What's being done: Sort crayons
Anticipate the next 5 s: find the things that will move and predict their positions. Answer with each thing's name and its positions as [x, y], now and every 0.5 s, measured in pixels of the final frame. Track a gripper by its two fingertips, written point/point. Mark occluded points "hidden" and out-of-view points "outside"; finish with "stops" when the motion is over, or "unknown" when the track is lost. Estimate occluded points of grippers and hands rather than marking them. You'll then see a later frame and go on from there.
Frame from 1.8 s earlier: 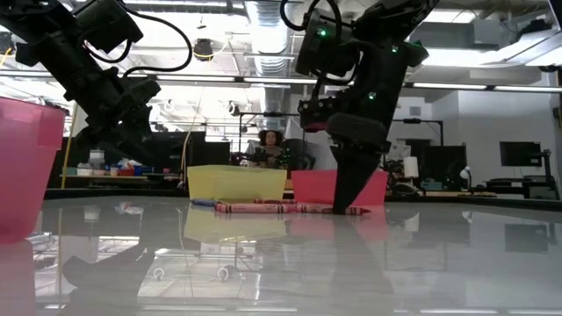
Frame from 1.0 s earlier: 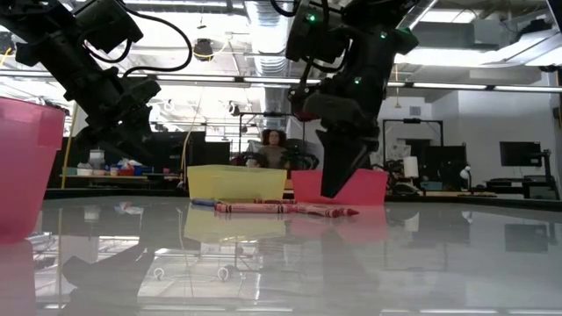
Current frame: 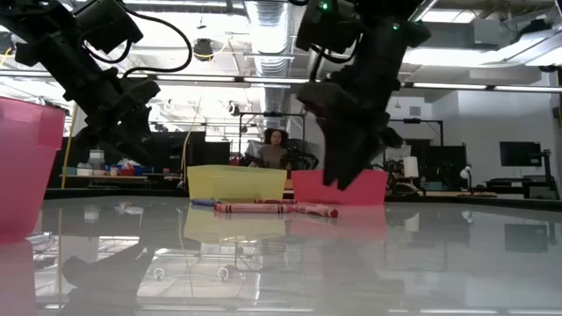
red crayon: [320, 209] [323, 209] [327, 210] [308, 184] [208, 83] hidden hidden hidden hidden hidden hidden
pink plastic tub: [28, 169] [28, 169] [28, 169] [28, 169] [28, 169] [28, 169] [28, 169] [28, 169] [33, 169] [41, 170] [44, 170]
robot's right gripper: [324, 179]/[336, 184] [316, 210]/[330, 213] [330, 214]/[331, 214] [309, 183]/[310, 183] [200, 73]/[200, 73] outside outside outside outside outside outside

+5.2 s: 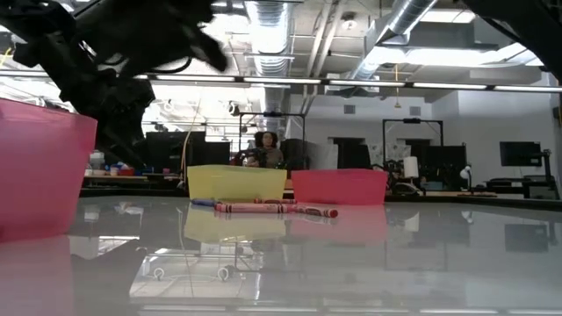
red crayon: [313, 210] [313, 210] [313, 210] [313, 210] [313, 210] [313, 210] [313, 210] [313, 210] [317, 197] [322, 181] [248, 120]
robot's right gripper: [105, 16]/[122, 32] [265, 99]/[277, 101] [298, 87]/[307, 88] [336, 92]/[344, 94] [319, 120]/[329, 125] [306, 150]/[316, 153] [306, 178]/[316, 180] [316, 214]/[326, 215] [325, 222]/[326, 222] [327, 180]/[328, 180] [222, 94]/[222, 94]

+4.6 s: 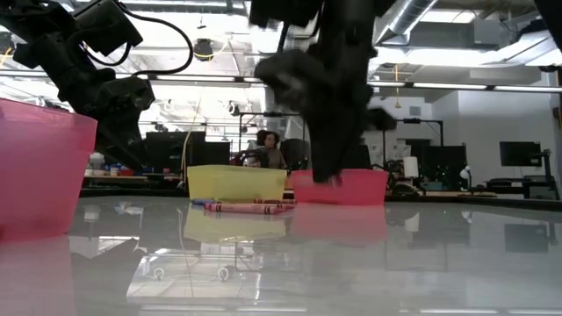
red crayon: [323, 178] [230, 106] [136, 33] [59, 25] [5, 79] hidden hidden hidden hidden hidden hidden
robot's right gripper: [324, 163]/[324, 163] [203, 73]/[203, 74] outside outside outside [7, 12]/[21, 27] outside [262, 54]/[265, 58] [276, 117]/[279, 118] [287, 168]/[287, 166] [287, 188]/[287, 186]

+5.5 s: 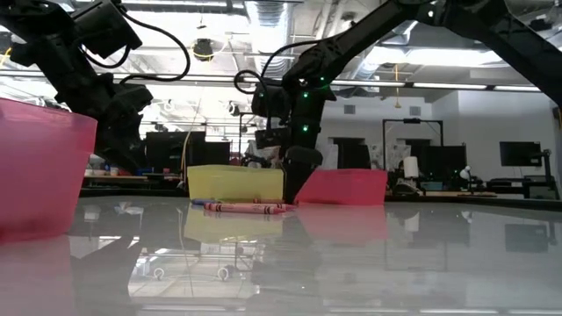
red crayon: [276, 202] [275, 201] [273, 200] [226, 149] [174, 85] [123, 33] hidden hidden hidden [4, 65] hidden
robot's right gripper: [284, 188]/[283, 187] [288, 193]/[288, 193] [279, 182]/[279, 182] [241, 127]/[241, 127] [197, 68]/[198, 68] outside outside outside outside outside outside

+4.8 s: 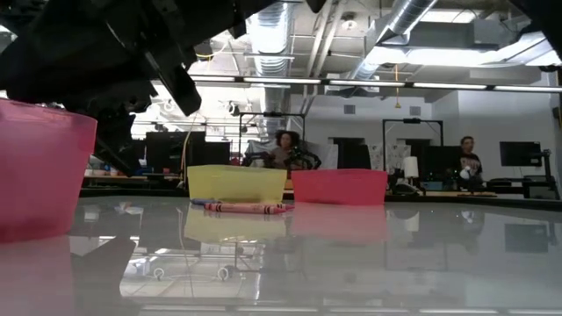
red crayon: [267, 207] [267, 207] [267, 207] [267, 207] [267, 207] [267, 207] [267, 207] [265, 206] [257, 164] [294, 116] hidden
robot's right gripper: outside/[22, 12] outside [272, 84]/[275, 88] [265, 108]/[269, 110] [270, 163]/[270, 161] [274, 197]/[273, 194] [285, 204]/[285, 204] [279, 189]/[279, 189] [274, 141]/[274, 141] [316, 108]/[316, 108] [341, 156]/[341, 156]

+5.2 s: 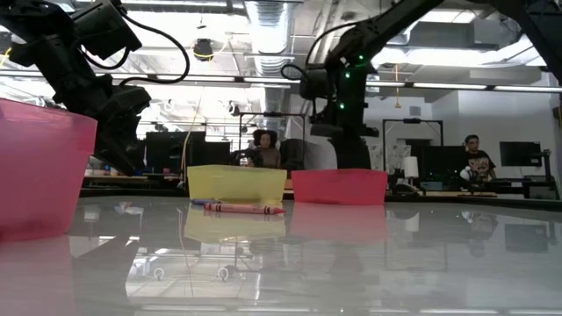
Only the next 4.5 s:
red crayon: hidden hidden hidden hidden hidden hidden [241, 207] [216, 186] [191, 166] [167, 145]
robot's right gripper: [345, 166]/[346, 166] [344, 173]/[347, 173] [307, 124]/[309, 125] [276, 88]/[278, 91] [249, 118]/[254, 122] [239, 157]/[245, 159] [242, 191]/[248, 190] [257, 195]/[258, 195] [250, 182]/[250, 182] [178, 106]/[178, 106]

